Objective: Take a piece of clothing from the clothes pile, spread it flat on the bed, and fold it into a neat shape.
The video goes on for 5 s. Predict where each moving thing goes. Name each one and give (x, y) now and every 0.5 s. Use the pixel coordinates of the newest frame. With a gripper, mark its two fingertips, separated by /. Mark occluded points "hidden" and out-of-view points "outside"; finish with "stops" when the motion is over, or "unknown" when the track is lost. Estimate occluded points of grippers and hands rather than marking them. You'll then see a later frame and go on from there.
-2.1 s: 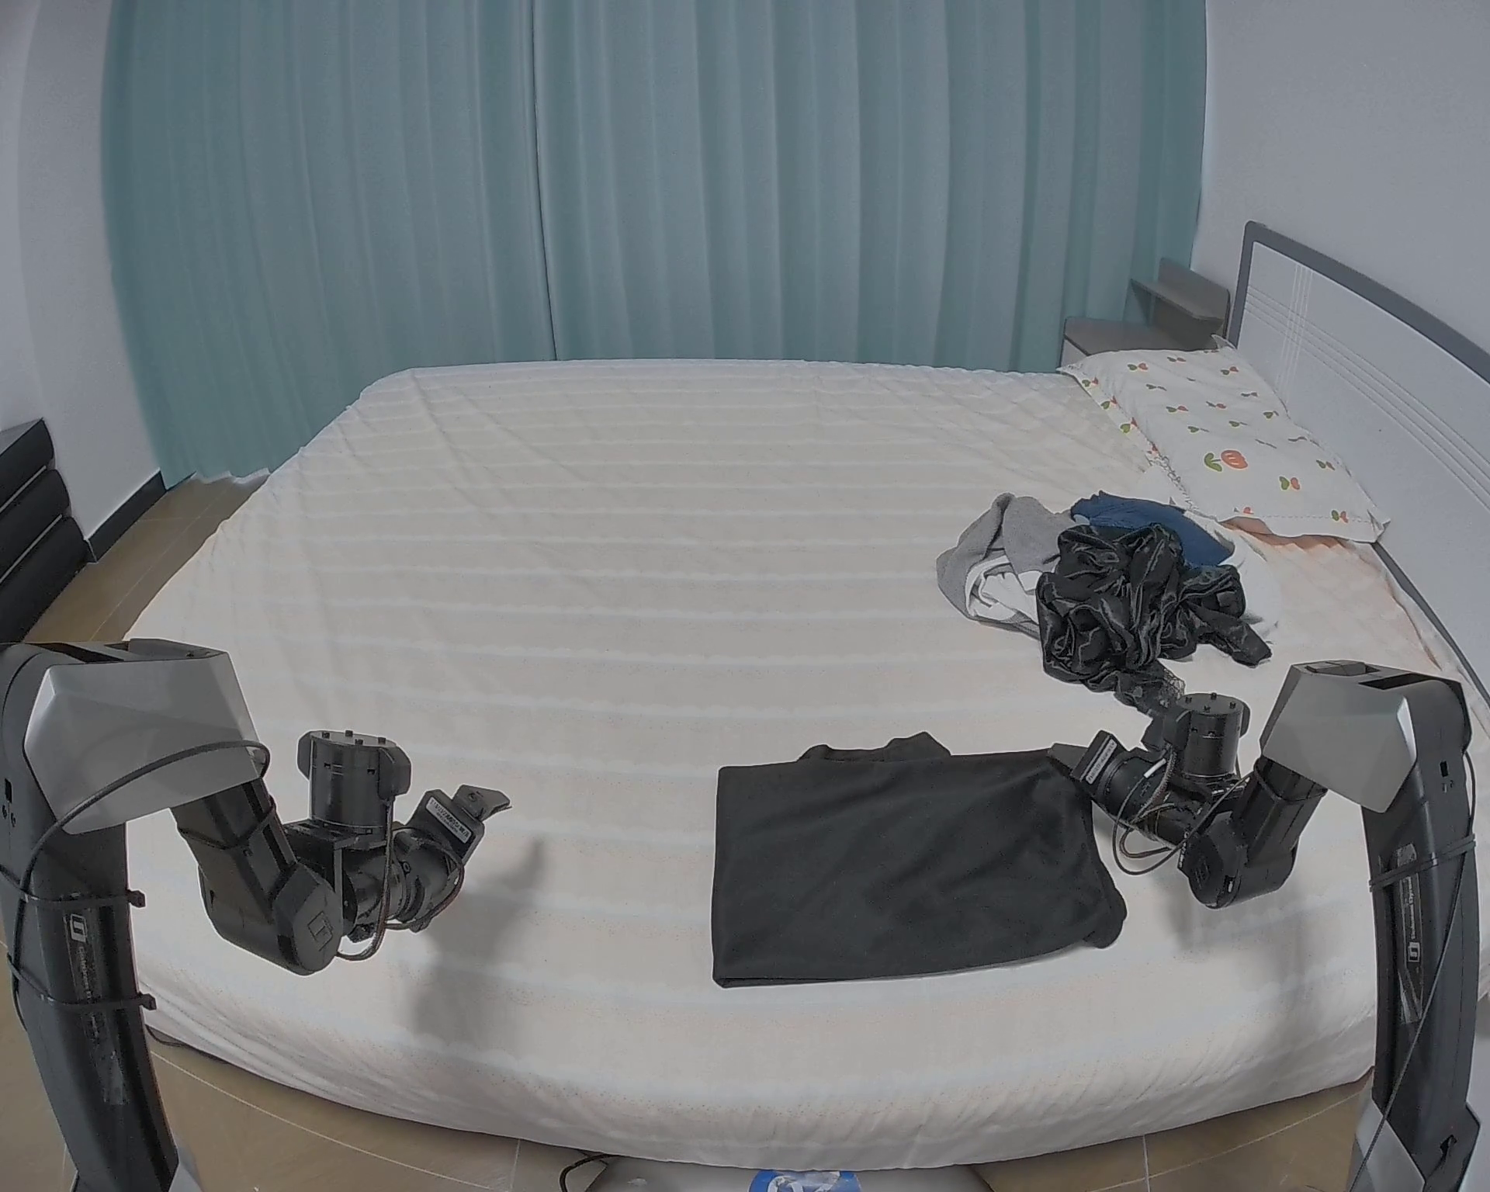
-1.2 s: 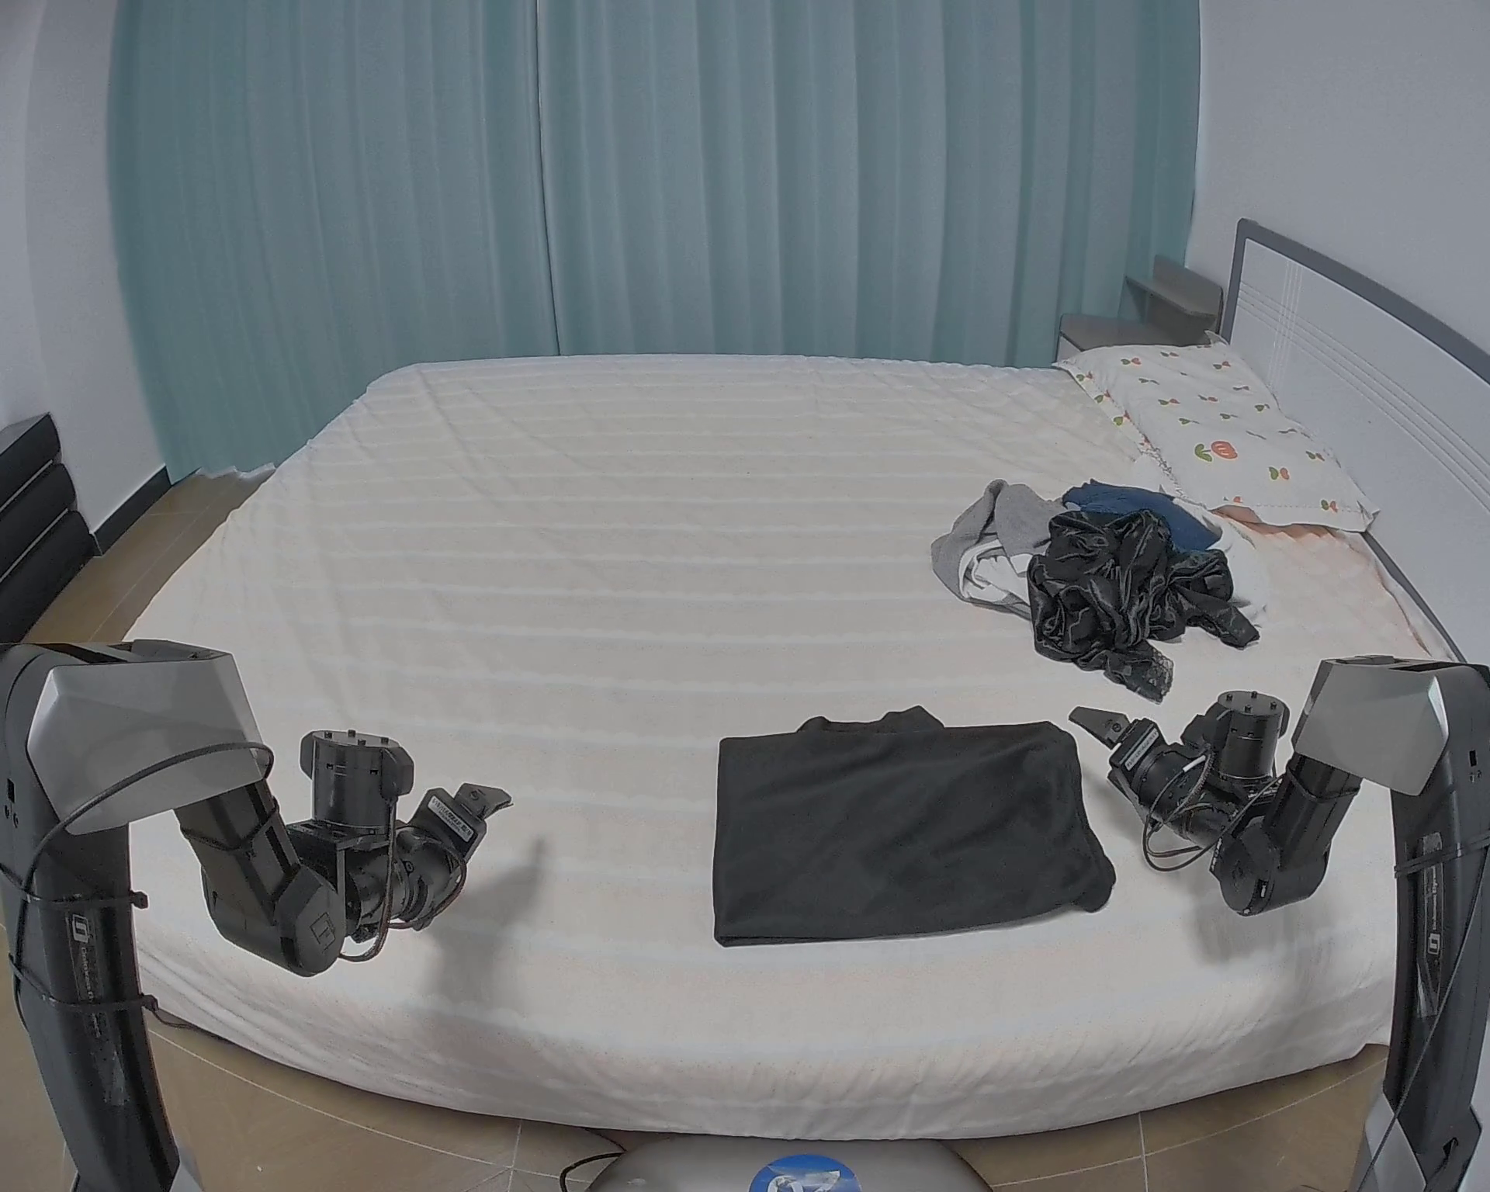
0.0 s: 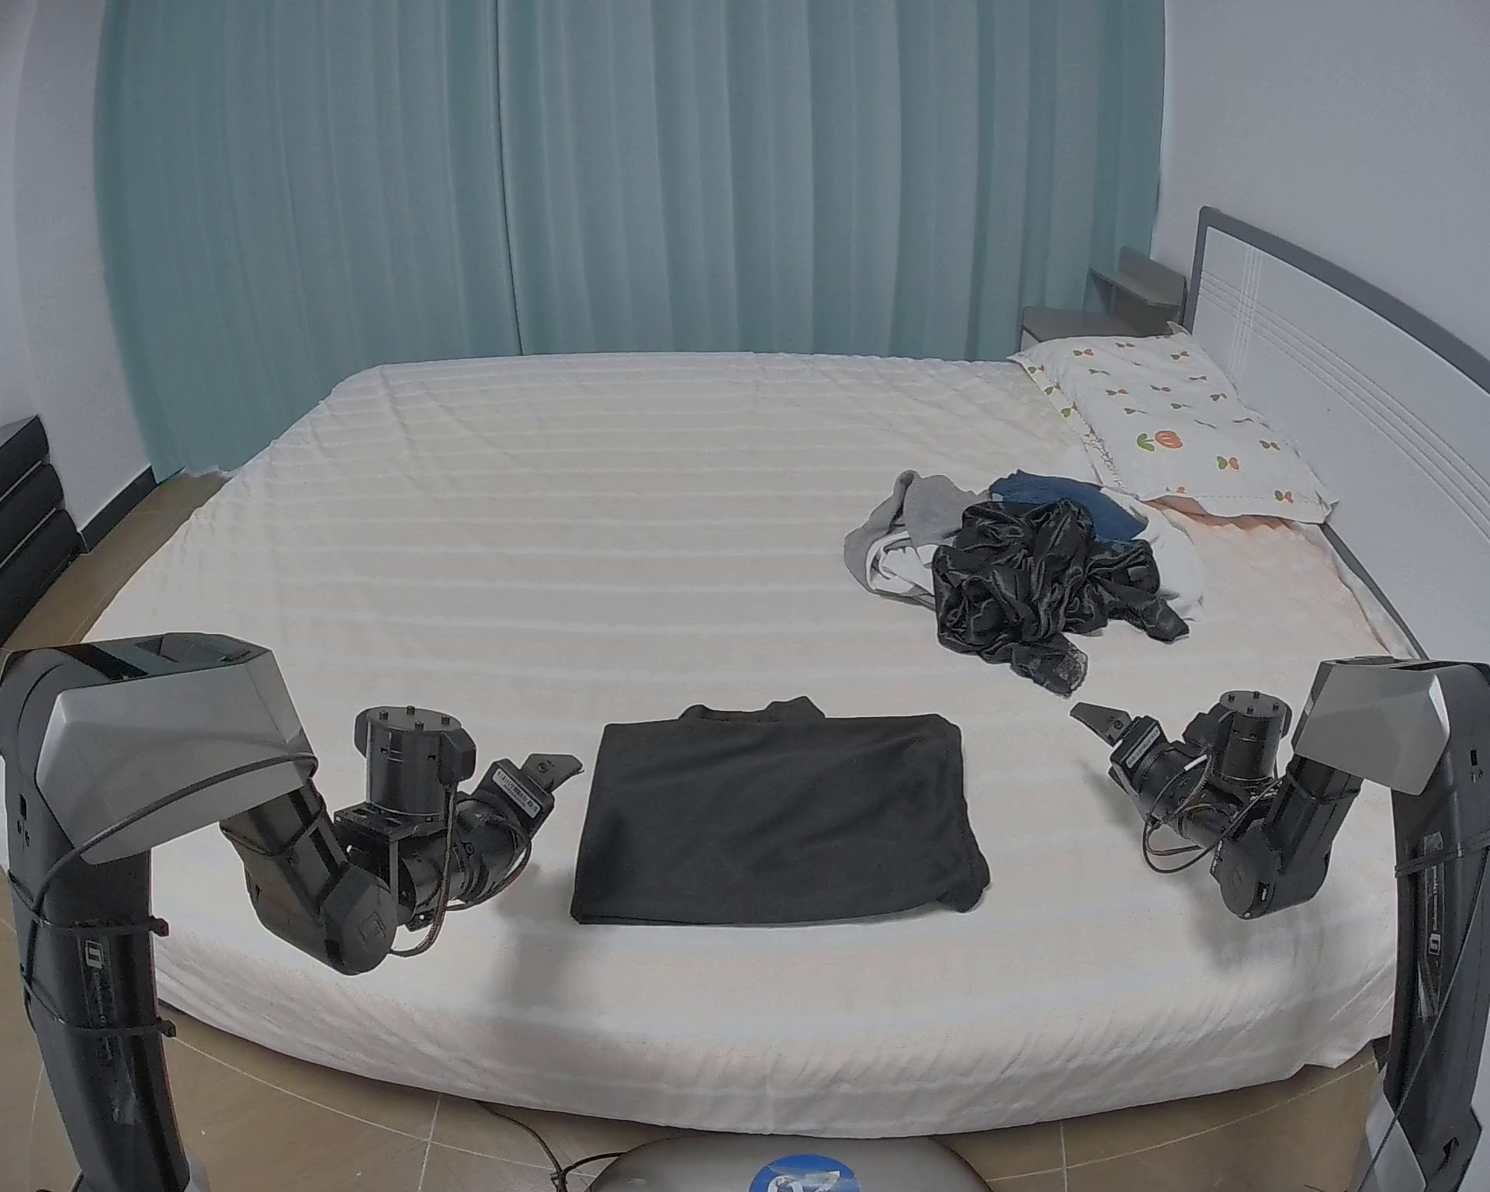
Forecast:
black shirt: (775, 819) (752, 828) (752, 831) (750, 831) (746, 830) stops
robot's left gripper: (516, 833)/(575, 756) (532, 755)/(606, 700) (550, 766)/(620, 715) (581, 740)/(584, 737) (564, 734)/(568, 731) (533, 778)/(596, 720) (537, 809)/(615, 777) (559, 823)/(638, 794) (589, 810)/(604, 804) (581, 810)/(586, 807) (567, 813)/(572, 810)

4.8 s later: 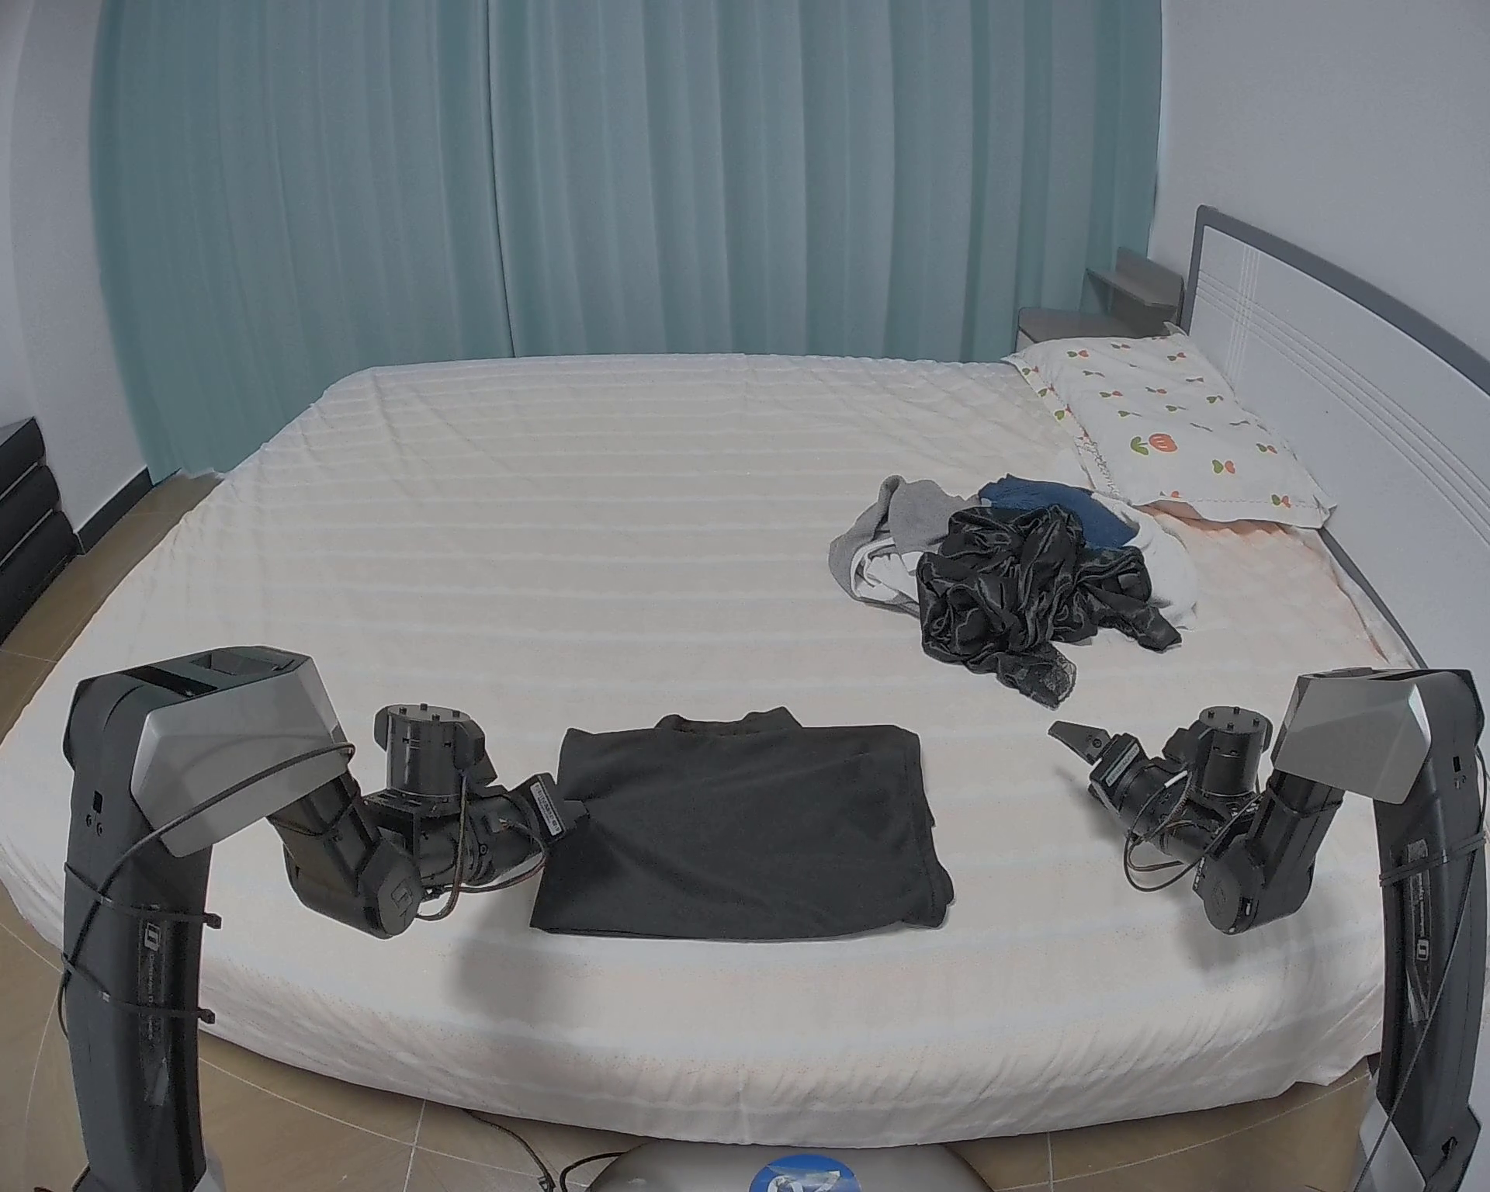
black shirt: (738, 831) (736, 833) (726, 838) (726, 840) (726, 843) (729, 857) (729, 857) (759, 857) (772, 888) (773, 924) (773, 924)
robot's left gripper: (573, 810)/(578, 807) (559, 817)/(564, 814) (551, 816)/(557, 813) (551, 816)/(556, 813) (551, 825)/(556, 821) (519, 792)/(583, 739) (505, 788)/(567, 731) (495, 787)/(556, 729) (520, 783)/(583, 727) (553, 803)/(620, 751) (573, 828)/(643, 779)
robot's right gripper: (1057, 721)/(1093, 778) (1057, 722)/(1094, 779) (1058, 719)/(1094, 776) (1058, 719)/(1094, 776) (1054, 720)/(1091, 777) (1010, 732)/(1052, 787) (996, 744)/(1040, 798) (994, 746)/(1039, 800) (993, 743)/(1037, 797) (978, 752)/(1024, 805) (959, 763)/(1008, 813)

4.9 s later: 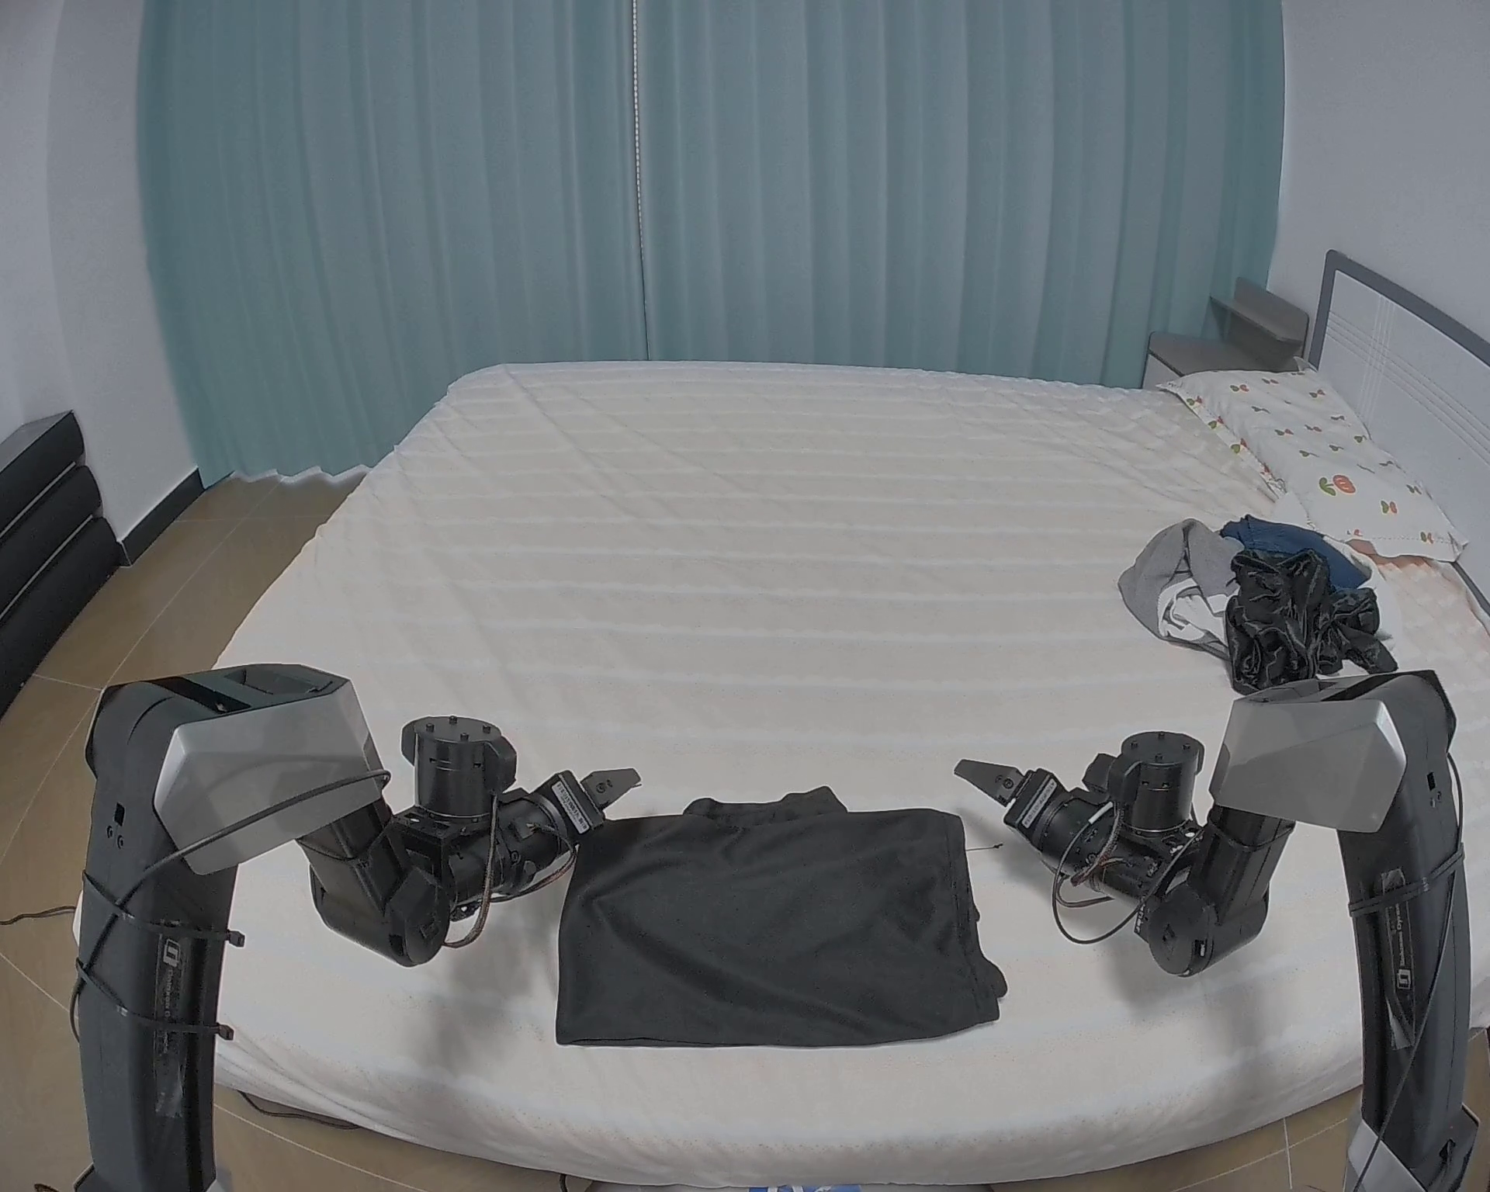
robot's left gripper: (569, 827)/(639, 777) (602, 813)/(619, 802) (586, 804)/(590, 801) (582, 802)/(586, 799) (582, 801)/(586, 798) (585, 803)/(589, 800) (588, 807)/(592, 804) (558, 827)/(627, 779) (538, 811)/(605, 759) (457, 753)/(524, 690) (265, 690)/(333, 626)
robot's right gripper: (964, 759)/(1012, 810) (940, 770)/(991, 817) (908, 783)/(964, 821) (944, 795)/(948, 797) (948, 779)/(951, 782) (945, 777)/(949, 779) (944, 784)/(947, 786) (920, 767)/(968, 799) (977, 725)/(1027, 768) (1056, 696)/(1105, 749) (1201, 683)/(1254, 717)

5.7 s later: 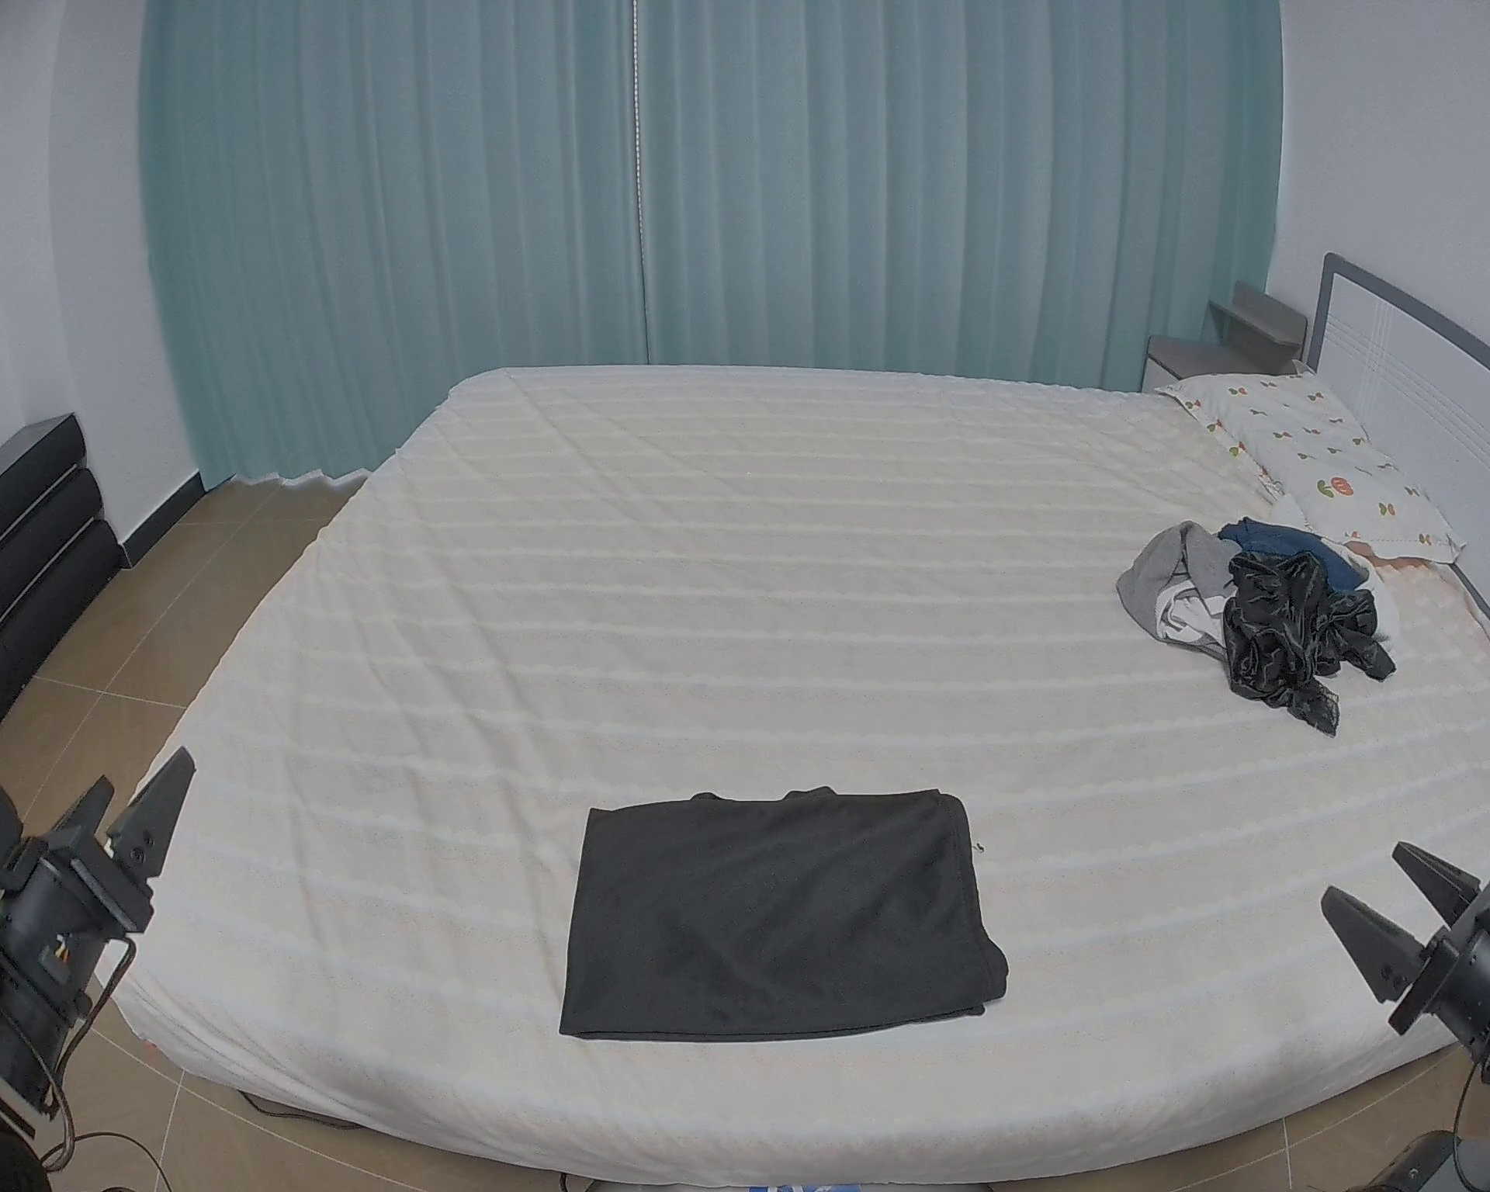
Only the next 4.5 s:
robot's left gripper: (100, 800)/(178, 779) (38, 901)/(118, 942) (52, 953)/(121, 1042) (15, 909)/(107, 988) (6, 942)/(106, 992) (76, 993)/(181, 1054) stops
robot's right gripper: (1344, 897)/(1410, 854) (1453, 964)/outside (1452, 1026)/outside (1405, 1027)/outside (1376, 1034)/(1475, 944) (1378, 1034)/(1470, 952) (1388, 1023)/(1465, 960) (1396, 1011)/(1476, 948) (1389, 1016)/(1469, 960) (1388, 1016)/(1470, 959)

